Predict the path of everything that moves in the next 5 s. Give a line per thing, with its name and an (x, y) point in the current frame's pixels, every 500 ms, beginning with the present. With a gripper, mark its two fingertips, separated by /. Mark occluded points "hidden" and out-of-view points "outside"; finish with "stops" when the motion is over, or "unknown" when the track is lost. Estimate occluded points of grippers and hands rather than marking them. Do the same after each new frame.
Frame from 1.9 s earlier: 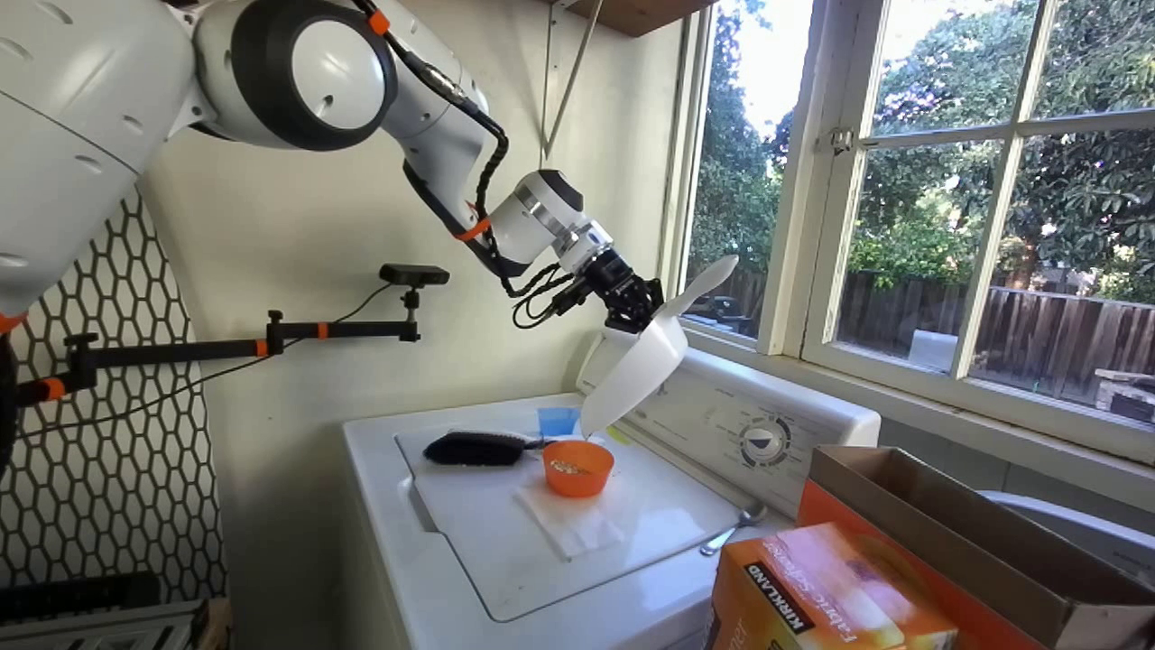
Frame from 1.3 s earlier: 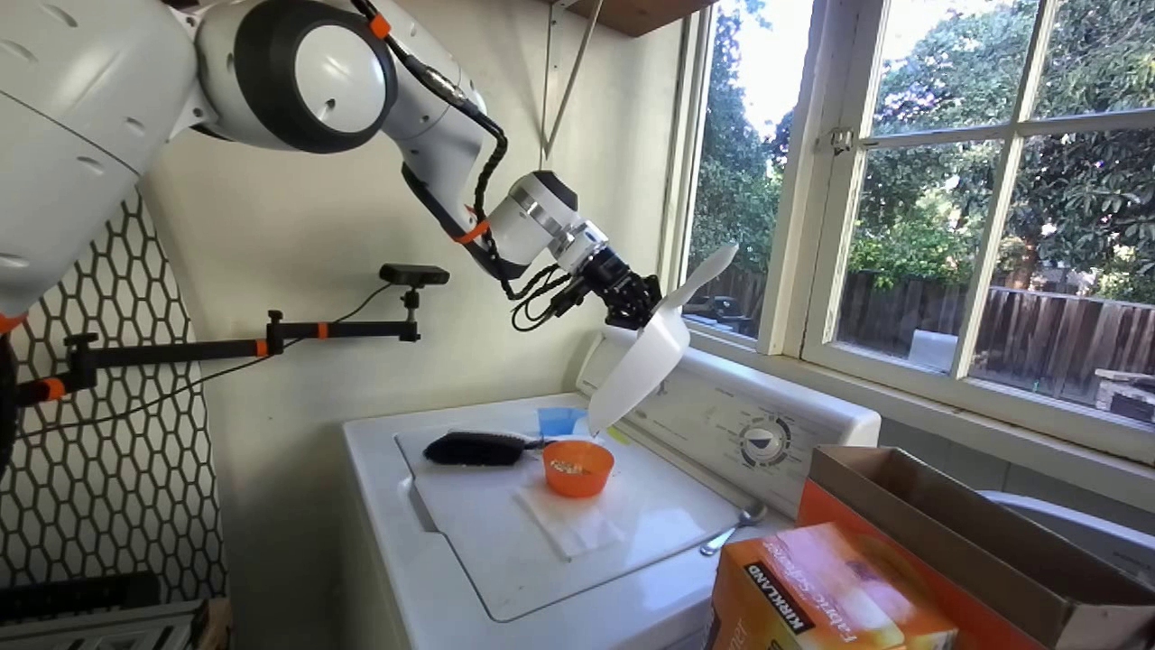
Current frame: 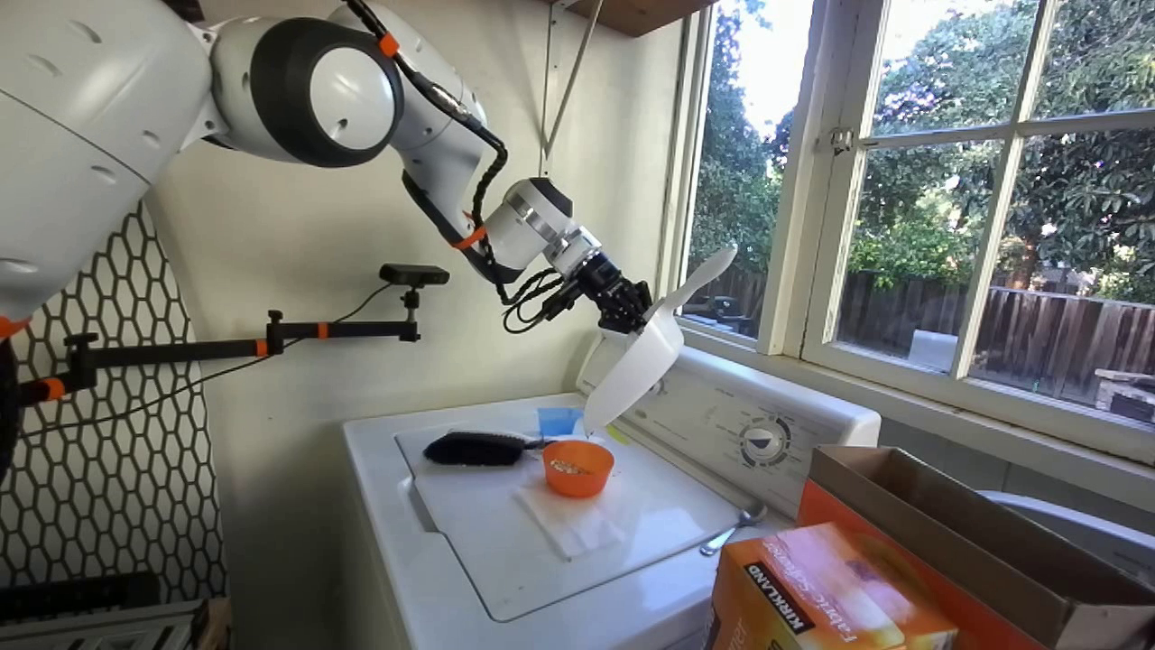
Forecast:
white dustpan: (643, 358) (644, 351) (644, 347) (639, 346) (631, 341) (627, 323) (625, 320) (621, 330) (623, 343) (634, 349) (641, 362)
gripper: (660, 338)/(661, 337) (657, 334)/(658, 333) (656, 328)/(657, 326) (653, 326)/(653, 324) (653, 320)/(654, 318) (659, 300)/(661, 298) (657, 297)/(658, 295) (653, 307)/(654, 305) (655, 326)/(656, 324) (667, 328)/(669, 326) (671, 335)/(673, 334)

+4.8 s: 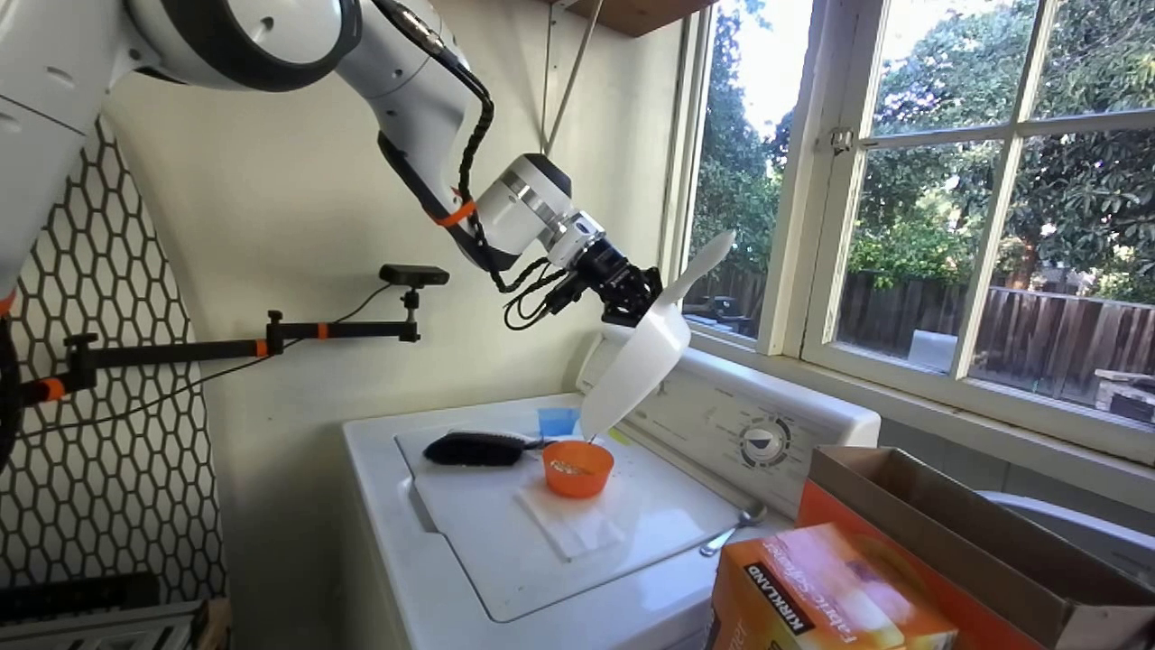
white dustpan: (641, 354) (642, 374) (624, 398) (601, 425) (575, 460) (549, 494) (548, 524) (559, 555) (567, 561) stops
gripper: (672, 331)/(674, 330) (665, 346)/(667, 345) (650, 371)/(651, 369) (631, 399)/(633, 398) (605, 437)/(608, 436) (594, 466)/(597, 465) (600, 493)/(603, 492) (607, 520)/(610, 519) (623, 531)/(626, 530) (627, 528)/(630, 527) (619, 527)/(644, 519)

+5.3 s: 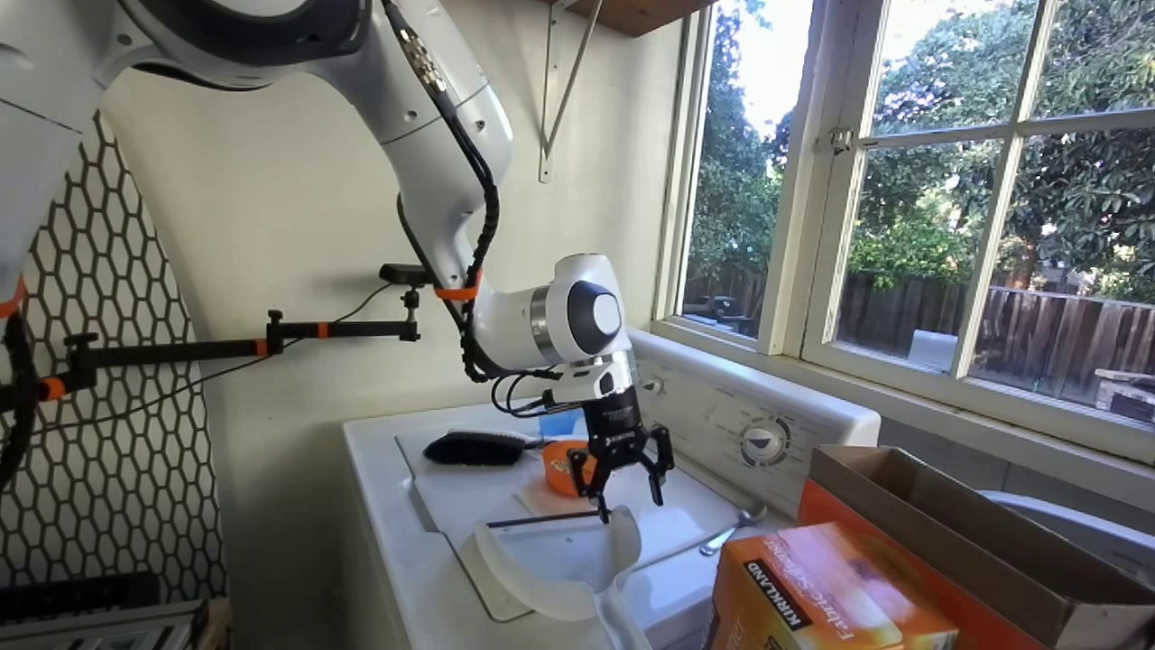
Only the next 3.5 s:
gripper: (609, 522)/(656, 505) (624, 481)/(678, 458) (642, 429)/(685, 399) (632, 391)/(658, 355) (570, 384)/(589, 350) (558, 364)/(569, 334) (534, 350)/(536, 327) (546, 339)/(528, 333)

